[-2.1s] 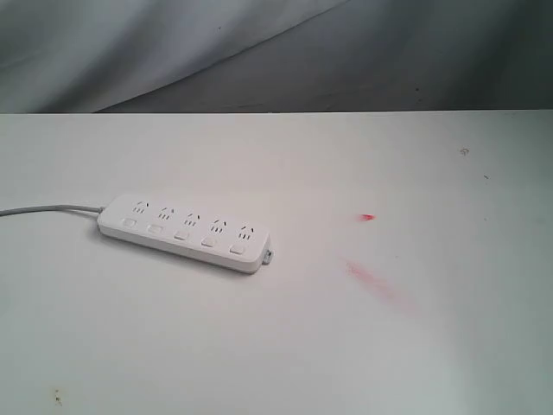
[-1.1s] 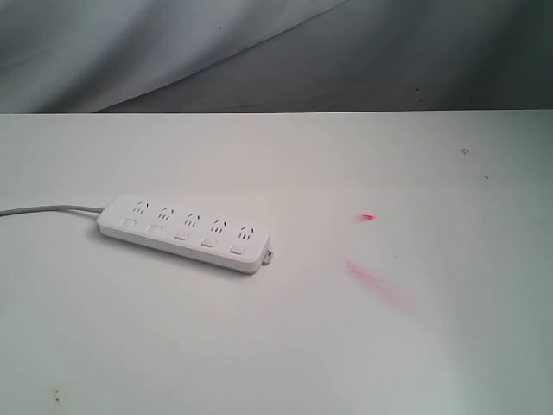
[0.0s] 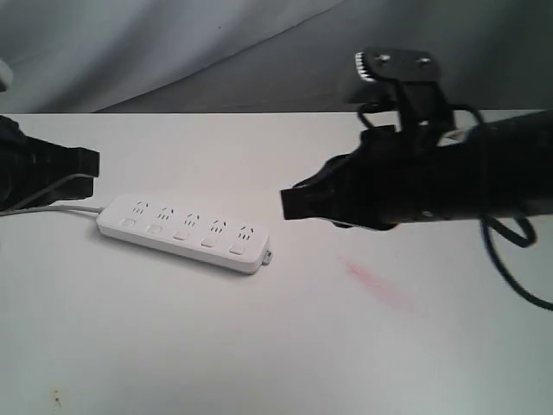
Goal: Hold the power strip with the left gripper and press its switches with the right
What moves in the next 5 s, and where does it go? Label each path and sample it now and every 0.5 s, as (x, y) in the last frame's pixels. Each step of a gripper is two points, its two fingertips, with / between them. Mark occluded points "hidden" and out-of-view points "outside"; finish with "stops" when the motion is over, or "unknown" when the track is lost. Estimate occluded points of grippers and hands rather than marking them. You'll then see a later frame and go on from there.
robot's left gripper: (93, 188)/(93, 188) (113, 212)/(113, 212) (120, 190)/(120, 190) (114, 209)/(114, 209) (115, 215)/(115, 215) stops
robot's right gripper: (298, 194)/(298, 194) (243, 202)/(243, 202) (234, 203)/(234, 203) (245, 207)/(245, 207) (240, 237)/(240, 237) (233, 239)/(233, 239) (235, 246)/(235, 246) (235, 249)/(235, 249) (244, 250)/(244, 250) (217, 223)/(217, 223) (207, 238)/(207, 238)

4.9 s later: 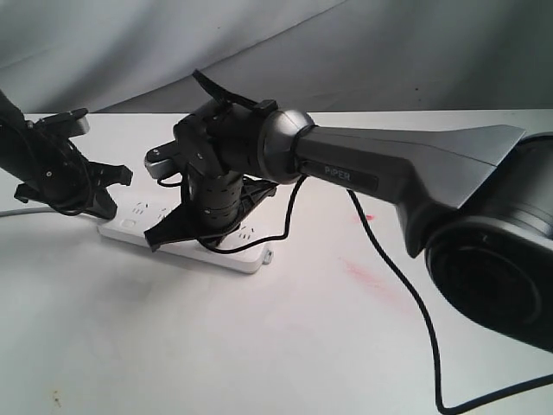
robot's left gripper: (115, 214)/(115, 214) (115, 214)/(115, 214) (115, 214)/(115, 214) (115, 214)/(115, 214) (115, 214)/(115, 214) (115, 214)/(115, 214) (115, 214)/(115, 214) (115, 214)/(115, 214) (116, 220)/(116, 220) (87, 230)/(87, 230) (48, 207)/(48, 207)
robot's right gripper: (208, 238)/(208, 238) (209, 245)/(209, 245) (211, 245)/(211, 245) (195, 231)/(195, 231) (182, 225)/(182, 225) (180, 229)/(180, 229) (182, 235)/(182, 235) (181, 229)/(181, 229) (210, 157)/(210, 157) (301, 215)/(301, 215) (404, 217)/(404, 217)

